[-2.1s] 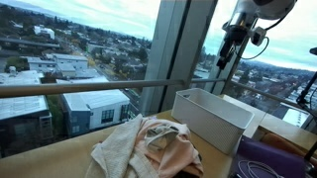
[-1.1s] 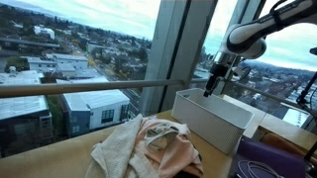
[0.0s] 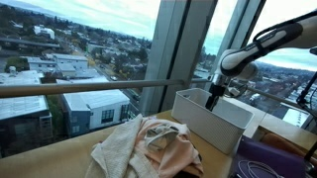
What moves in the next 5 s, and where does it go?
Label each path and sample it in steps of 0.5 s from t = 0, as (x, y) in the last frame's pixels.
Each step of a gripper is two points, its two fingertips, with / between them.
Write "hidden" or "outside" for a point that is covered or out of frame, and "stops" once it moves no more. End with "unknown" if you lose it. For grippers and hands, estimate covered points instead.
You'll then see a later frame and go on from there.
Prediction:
red radish plush toy: hidden hidden hidden hidden hidden (208, 94) (194, 91) (187, 114) (186, 118) (184, 124) (184, 128)
gripper: (210, 112)/(206, 115) (207, 122)/(204, 125) (207, 130)/(204, 133) (205, 131)/(204, 131) (211, 118)/(210, 119) (217, 88)/(217, 88) (201, 85)/(200, 86) (196, 108)/(195, 109) (201, 111)/(196, 116) (207, 107)/(197, 117) (205, 106)/(194, 117)

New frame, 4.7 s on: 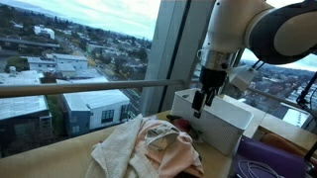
peach garment: (169, 150) (169, 151) (169, 153) (168, 154) (168, 152) (179, 122) (207, 78) (243, 33) (265, 14) (248, 42) (240, 63)
black garment: (178, 162) (178, 163) (178, 163) (178, 163) (179, 162) (189, 152) (203, 111) (230, 70) (253, 53) (228, 88) (218, 108)
light grey garment: (161, 138) (159, 141) (158, 144) (156, 146) (155, 143) (170, 119) (184, 101) (210, 75) (230, 66) (220, 76) (214, 88)
cream towel: (123, 154) (122, 155) (122, 155) (121, 155) (122, 155) (138, 152) (142, 152) stops
gripper: (207, 105)/(197, 116) (200, 108)/(189, 120) (178, 129)/(165, 142) (162, 153)/(150, 167) (159, 155)/(154, 160) (177, 119)/(174, 121) (207, 74)/(204, 74) (243, 29)/(241, 28) (273, 2)/(271, 1) (246, 39)/(244, 39) (239, 64)/(237, 64)

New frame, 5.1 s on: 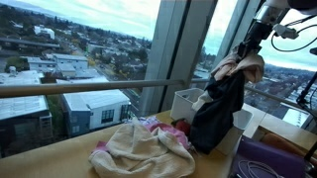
peach garment: (239, 67) (239, 73) (242, 69) (250, 48) (258, 26) (251, 38) (238, 59) (230, 71) (218, 101) (213, 113) (213, 113)
black garment: (217, 111) (217, 115) (221, 110) (232, 92) (242, 75) (237, 85) (229, 96) (225, 101) hidden hidden hidden
light grey garment: (214, 90) (215, 93) (218, 90) (225, 78) (232, 65) (227, 77) (218, 92) (215, 100) hidden hidden hidden
gripper: (240, 64)/(238, 64) (239, 76)/(237, 76) (245, 59)/(243, 59) (269, 17)/(267, 17) (267, 10)/(265, 10) (254, 35)/(252, 35) (240, 55)/(239, 55) (233, 68)/(231, 68) (230, 73)/(227, 74) (231, 65)/(225, 67) (215, 65)/(208, 66)

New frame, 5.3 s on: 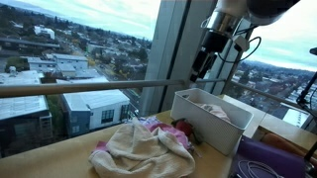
red radish plush toy: (186, 130) (186, 130) (186, 131) (187, 132) (187, 133) (187, 133) hidden (189, 137) stops
cream towel: (143, 152) (143, 152) (142, 153) (141, 152) (141, 152) (154, 147) (174, 121) (201, 74) (235, 44) (255, 33) (249, 32)
pink garment: (148, 144) (148, 144) (148, 146) (148, 148) (149, 150) (160, 152) (181, 138) (209, 97) (243, 63) (263, 49) (257, 47)
purple patterned garment: (154, 132) (154, 132) (156, 132) (158, 132) (158, 133) (160, 133) hidden (181, 111) (209, 85) (232, 74) (226, 73)
gripper: (200, 78)/(193, 81) (180, 108)/(171, 116) (172, 137)/(163, 149) (167, 150)/(158, 162) (166, 150)/(161, 155) (175, 139)/(174, 139) (185, 104)/(185, 104) (208, 53)/(208, 53) (246, 24)/(246, 24) (267, 17)/(267, 17) (256, 16)/(256, 16)

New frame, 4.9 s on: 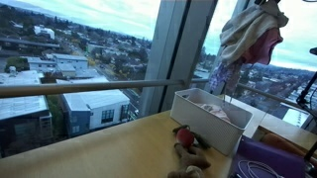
cream towel: (251, 30) (240, 45) (231, 59) (221, 81) (210, 109) stops
pink garment: (259, 45) (249, 59) (240, 72) (229, 88) (212, 106) (212, 106) (212, 106) (212, 106) (212, 106) (212, 106) hidden
purple patterned garment: (227, 71) (220, 84) (214, 94) (207, 101) (202, 108) (202, 108) (202, 108) (202, 108) (202, 108) (202, 108) hidden
gripper: (258, 15)/(258, 15) (246, 27)/(246, 27) (236, 44)/(236, 44) (231, 53)/(230, 53) (232, 51)/(228, 50) (220, 52)/(214, 51) (207, 84)/(200, 87) (208, 122)/(200, 132) (204, 132)/(198, 147) (195, 131)/(190, 146) (192, 146)/(187, 163)

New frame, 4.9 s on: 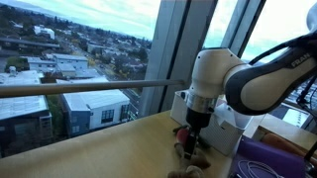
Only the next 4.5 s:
brown plush animal: (190, 164) (190, 165) (189, 158) (186, 146) (183, 135) (195, 89) (215, 60) (217, 68) (208, 103) (208, 103)
gripper: (192, 141)/(187, 157) (191, 156)/(186, 173) (193, 161)/(185, 174) (190, 164)/(186, 169) (183, 144)/(182, 145) (194, 87)/(193, 87) (218, 58)/(216, 57) (219, 68)/(216, 68) (222, 68)/(215, 67) (203, 75)/(195, 74)

